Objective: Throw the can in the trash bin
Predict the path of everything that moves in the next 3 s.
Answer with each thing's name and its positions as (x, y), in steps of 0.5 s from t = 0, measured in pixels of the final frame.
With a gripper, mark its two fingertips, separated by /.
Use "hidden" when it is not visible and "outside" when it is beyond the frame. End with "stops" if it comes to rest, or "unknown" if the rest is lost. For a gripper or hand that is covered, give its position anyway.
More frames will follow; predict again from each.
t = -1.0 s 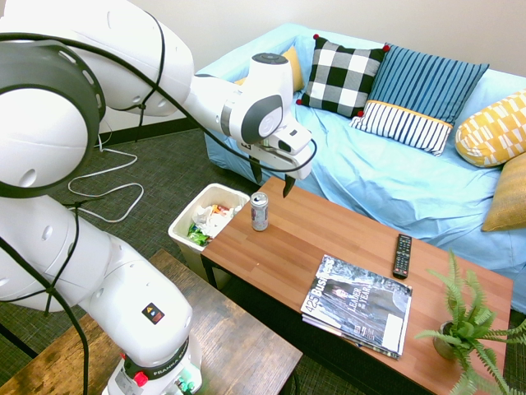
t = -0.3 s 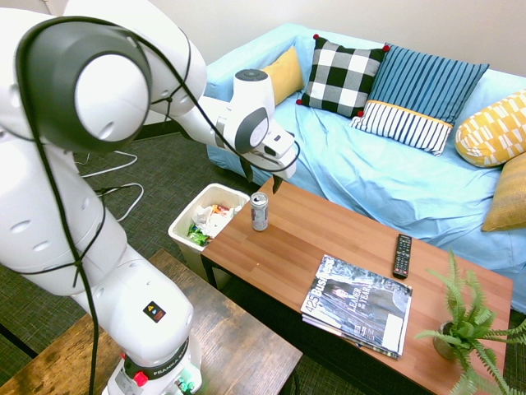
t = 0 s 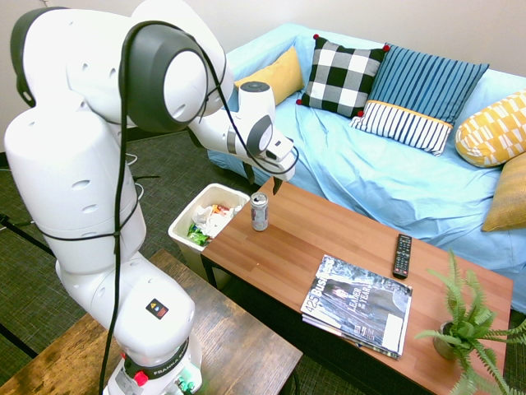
silver drink can: (259, 211) (259, 211) (259, 211) (257, 211) (250, 203) (225, 184) (210, 182)
gripper: (275, 192)/(254, 182) (267, 198)/(248, 188) (267, 205)/(249, 194) (265, 206)/(248, 195) (261, 197)/(249, 191) (222, 174)/(211, 170) (215, 176)/(203, 174)

